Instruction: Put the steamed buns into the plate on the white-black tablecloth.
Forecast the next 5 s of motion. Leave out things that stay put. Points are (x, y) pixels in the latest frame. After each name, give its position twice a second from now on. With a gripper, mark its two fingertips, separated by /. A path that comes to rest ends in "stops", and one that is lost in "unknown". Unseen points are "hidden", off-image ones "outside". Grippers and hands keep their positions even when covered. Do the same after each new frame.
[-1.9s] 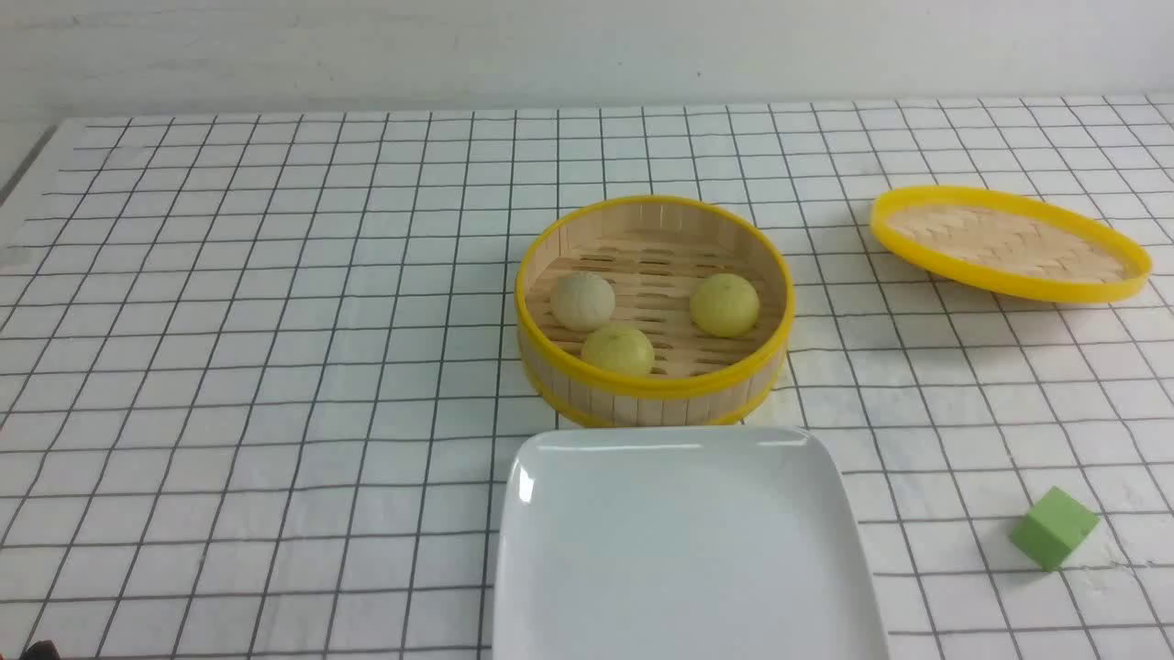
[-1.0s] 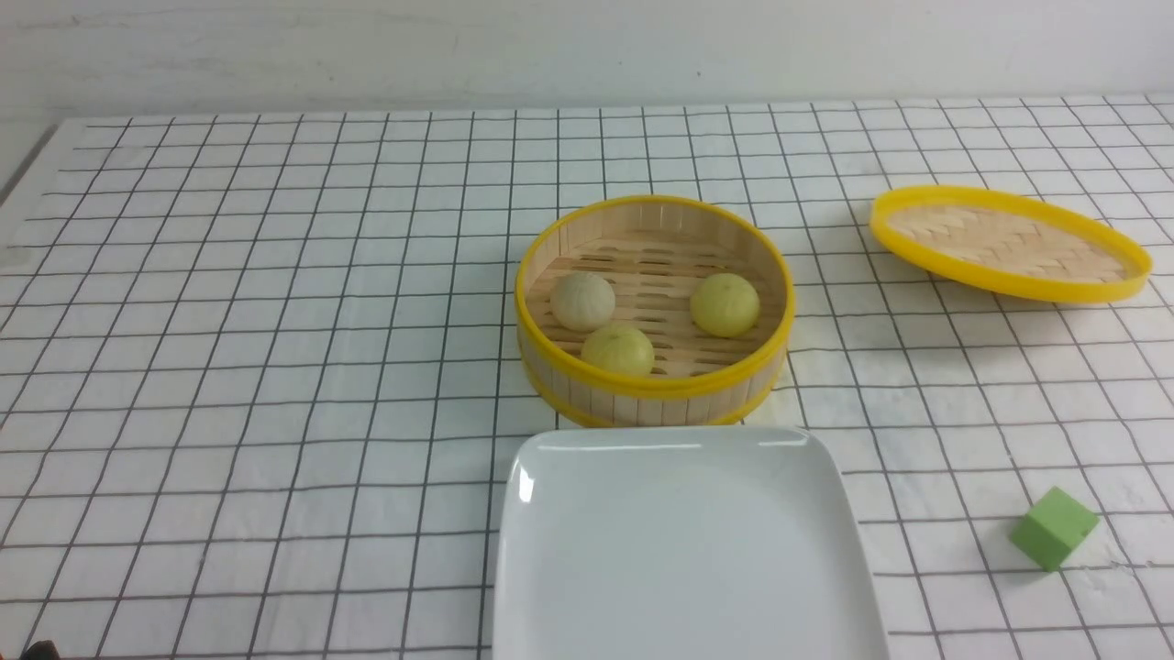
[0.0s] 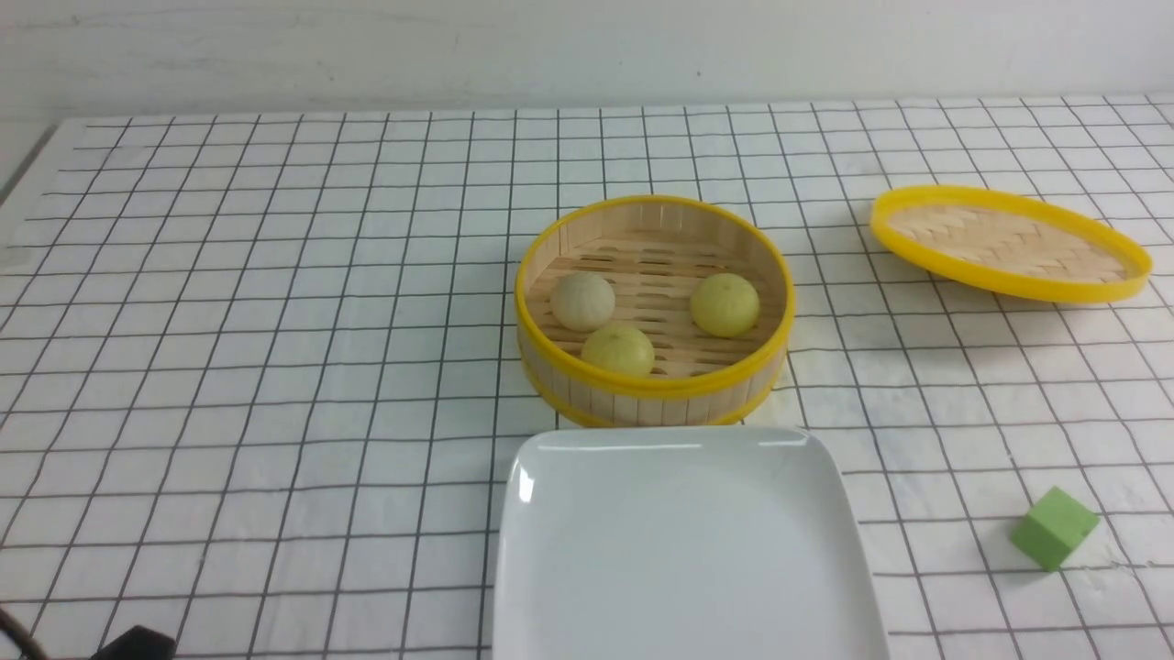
yellow steamed bun: (725, 304) (725, 304) (725, 304) (725, 304) (725, 304) (796, 255) (763, 466) (757, 509) stops
robot's left gripper: outside/(137, 648) (100, 616)/(91, 587) outside outside outside outside outside/(202, 648) (143, 656)/(192, 636) (265, 480)/(266, 480) (578, 308)/(624, 311) (604, 315)/(657, 322)
robot's right gripper: outside outside outside (807, 344)/(829, 338) (713, 296)/(747, 287) (788, 236)/(792, 235) (727, 479)/(765, 473) (953, 400)/(956, 399) outside outside outside

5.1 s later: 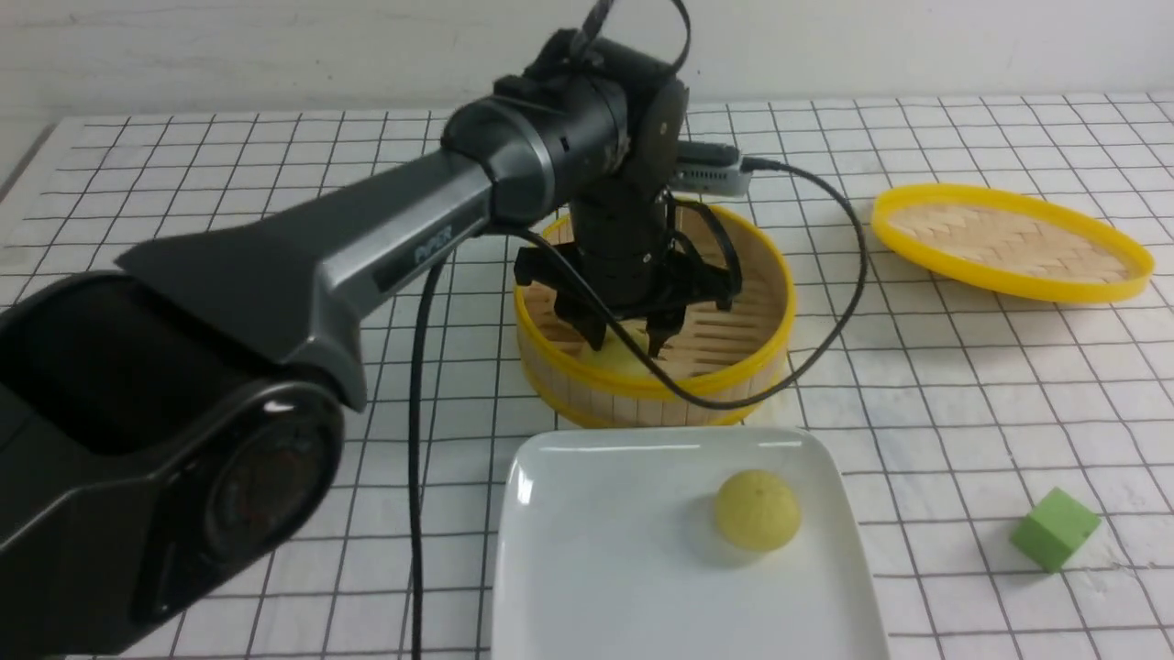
yellow steamed bun: (618, 354) (614, 350) (572, 128) (552, 457) (584, 534) stops
white steamed bun: hidden hidden (583, 301) hidden hidden (583, 301) (589, 299) (596, 297) (583, 257) (673, 587) (690, 549)
robot's left gripper: (604, 334)/(655, 341) (619, 333)/(625, 334) (568, 111)/(573, 111) (537, 501)/(551, 502) (555, 454)/(624, 458) (584, 237)/(614, 234) (560, 261)/(602, 261) (593, 279)/(599, 279) (595, 224)/(599, 224) (667, 571)/(686, 576) (662, 512)/(733, 530)

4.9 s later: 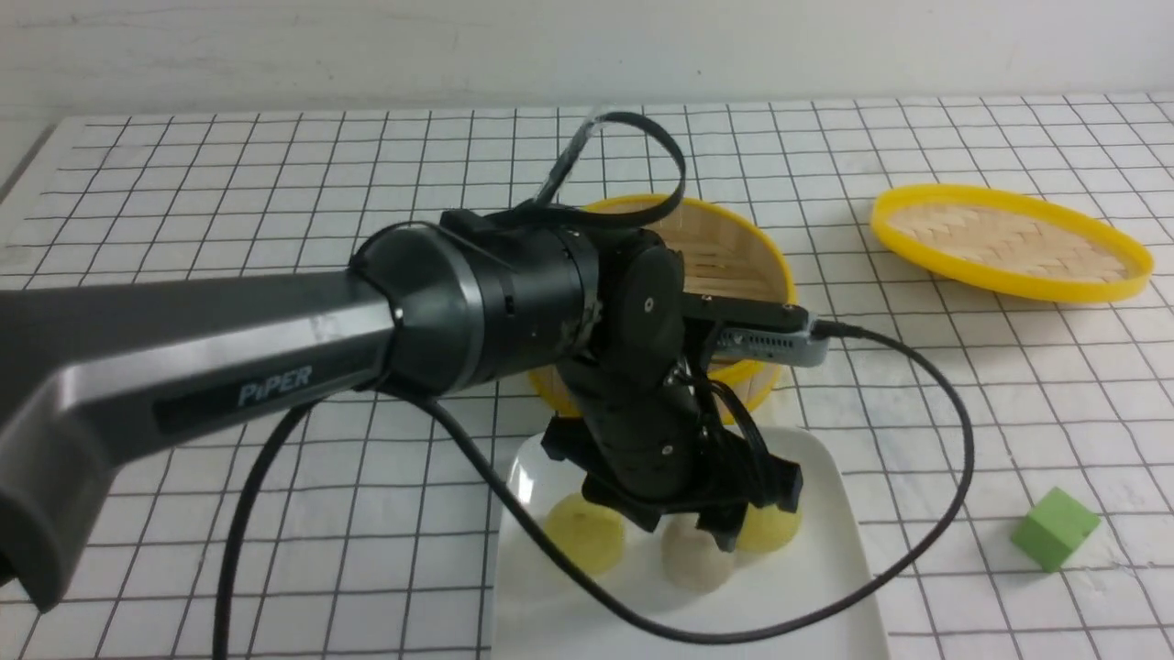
white steamed bun: (697, 552) (664, 539) stops
robot's left gripper: (663, 519)/(731, 536) (670, 397)/(716, 412) (669, 397)/(669, 397) (669, 396)/(670, 396) (658, 381)/(660, 382) (489, 283)/(492, 284) (369, 571)/(373, 572) (407, 570)/(412, 571) (373, 544)/(380, 546) (73, 608)/(85, 608) outside

